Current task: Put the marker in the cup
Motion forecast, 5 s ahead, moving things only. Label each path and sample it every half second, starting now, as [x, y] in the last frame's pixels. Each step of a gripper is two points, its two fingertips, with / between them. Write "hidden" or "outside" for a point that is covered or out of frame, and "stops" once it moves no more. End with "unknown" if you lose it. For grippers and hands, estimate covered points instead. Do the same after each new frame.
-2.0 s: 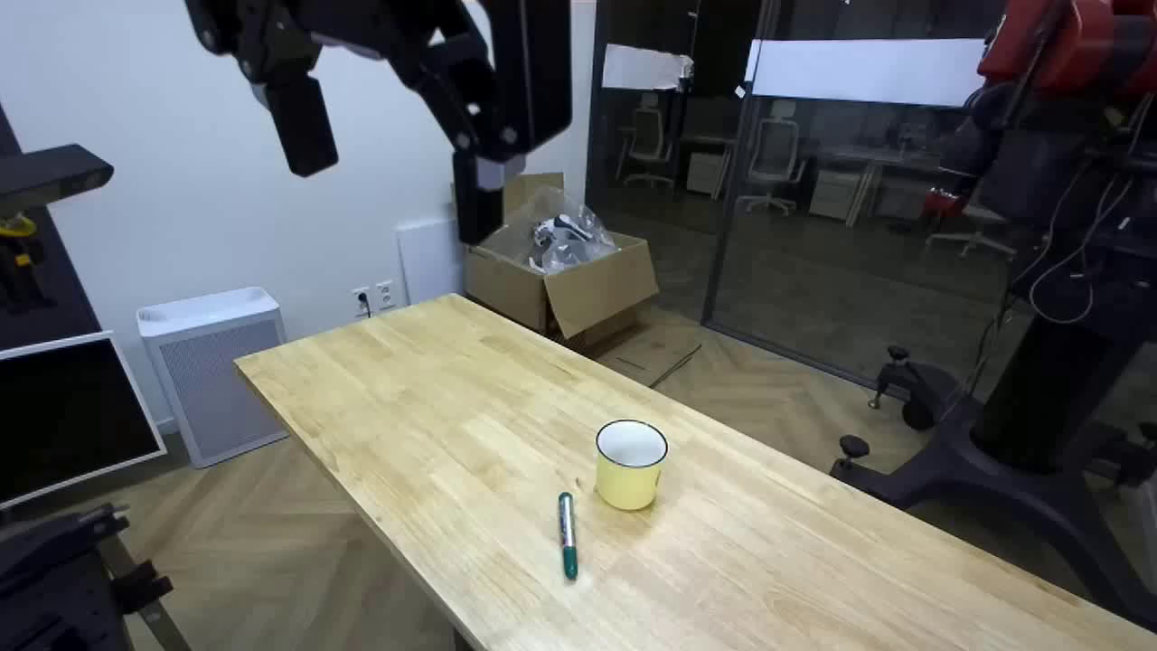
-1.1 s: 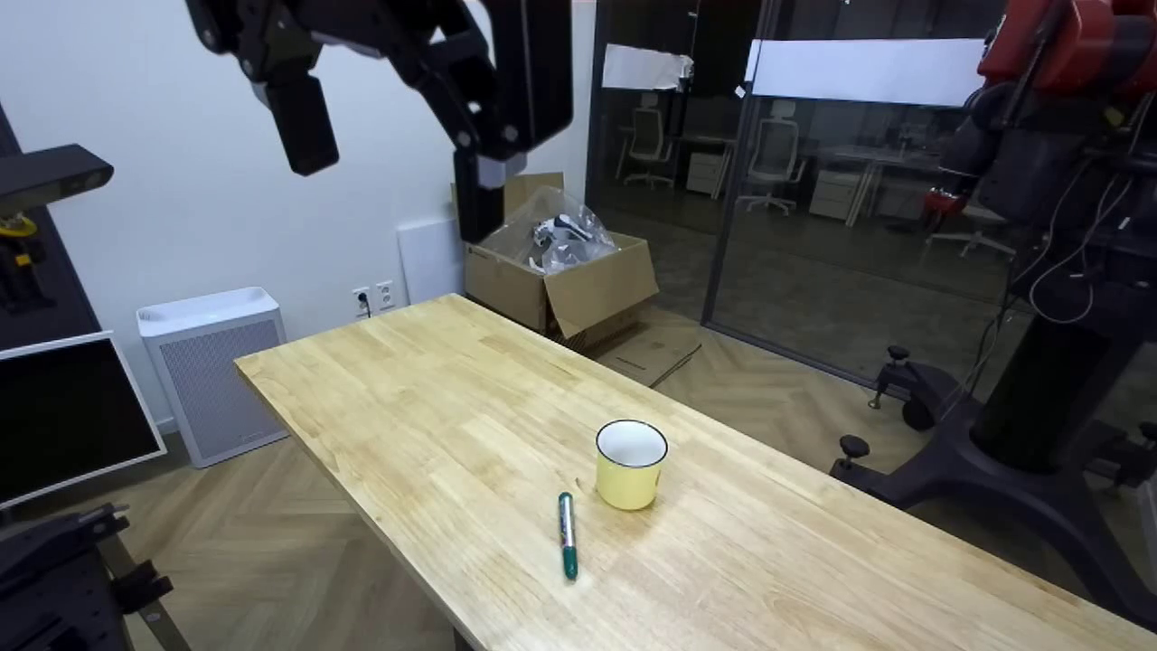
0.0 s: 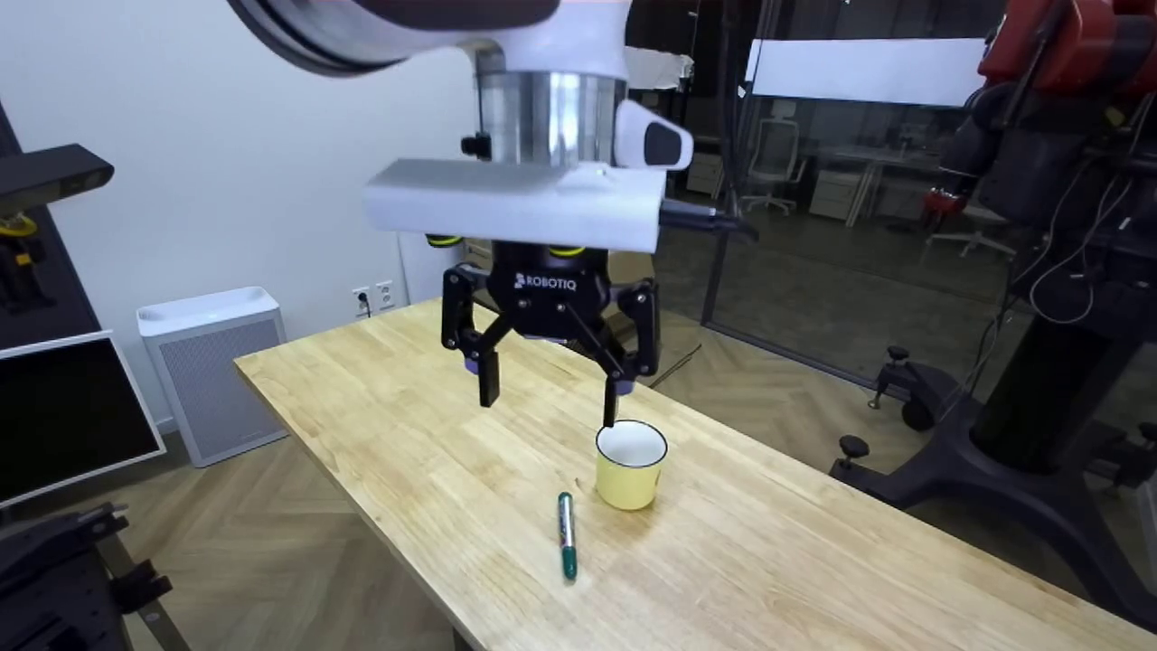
green-capped marker: [568, 535] [568, 535] [568, 535] [568, 535] [568, 535] [568, 535] [568, 535] [566, 534] [561, 530] [556, 526] [558, 498]
gripper: [609, 417]/[498, 400] [618, 417]/[521, 412] [628, 399]/[541, 401] [583, 428]/[511, 418] [582, 449]/[510, 437] [602, 491]/[528, 479] [614, 517]/[542, 513] [607, 524]/[539, 527] [591, 526]/[549, 526] [567, 519]/[552, 518] [564, 500]/[549, 499]

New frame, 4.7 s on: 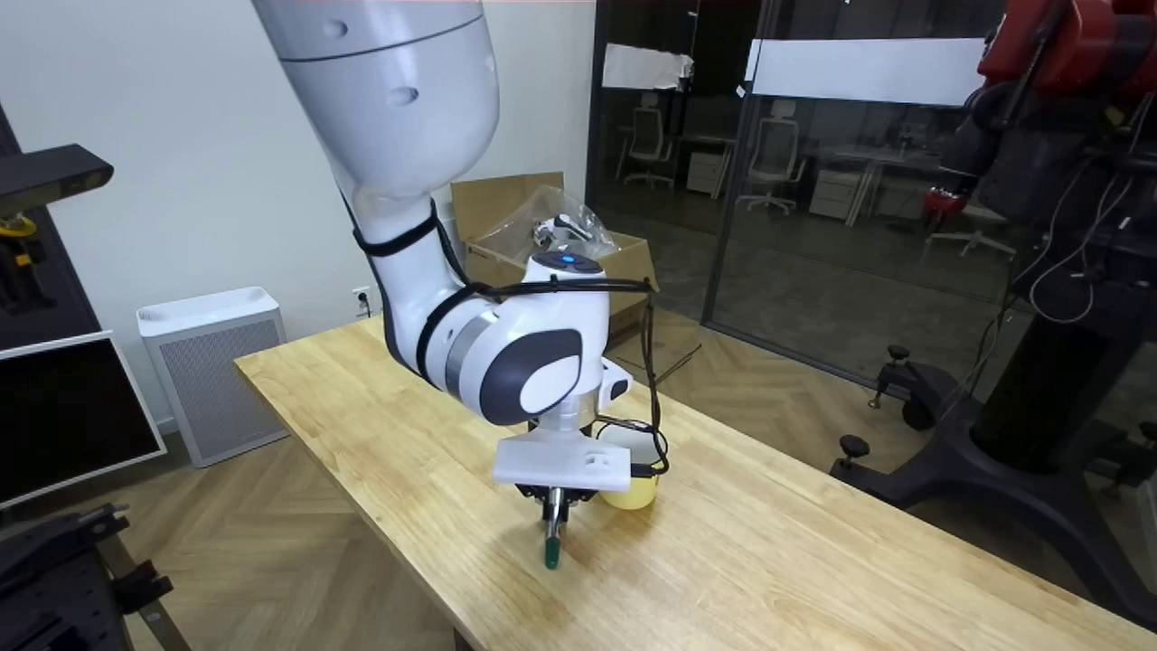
green-capped marker: [553, 524] [563, 476] [584, 446] [612, 427] [635, 408] [646, 390] [654, 376] [655, 389] [656, 402] stops
gripper: [565, 515]/[550, 514] [568, 474]/[553, 473] [586, 423]/[570, 421] [586, 418]/[570, 416] [668, 405]/[652, 404] [676, 394]/[661, 391] [665, 367]/[652, 365] [661, 383]/[648, 380] [671, 394]/[658, 390] stops

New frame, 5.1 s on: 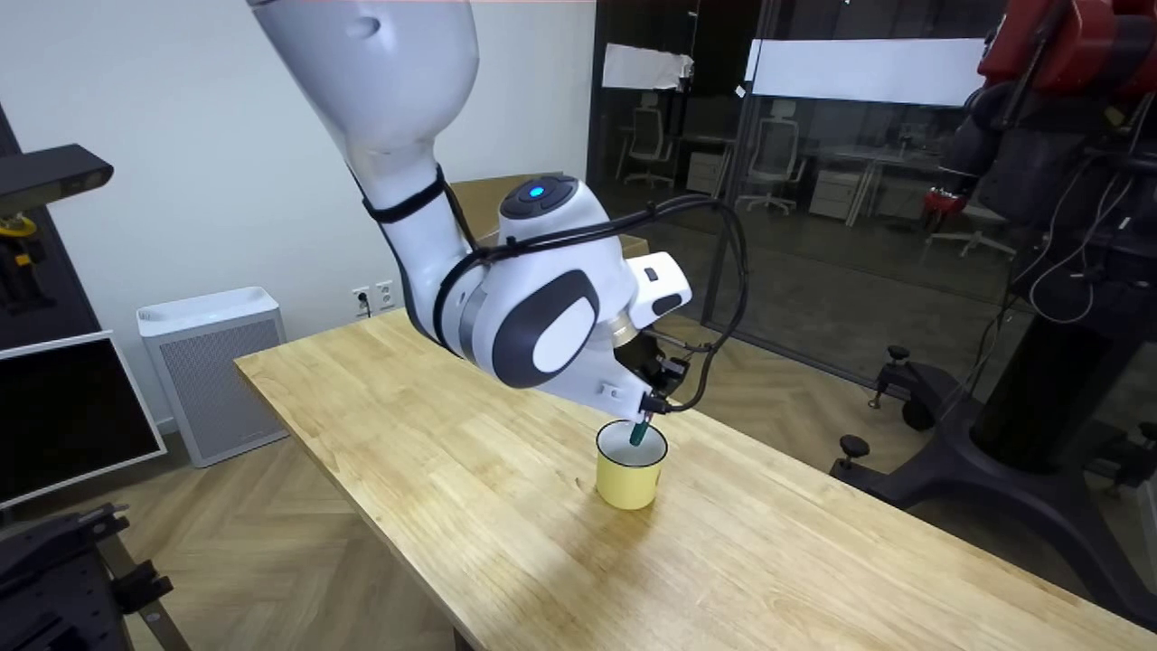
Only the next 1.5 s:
green-capped marker: [651, 409] [653, 412] [631, 439] [636, 456]
gripper: [663, 396]/[650, 392] [664, 397]/[646, 392] [675, 397]/[628, 385] [670, 404]/[615, 388]

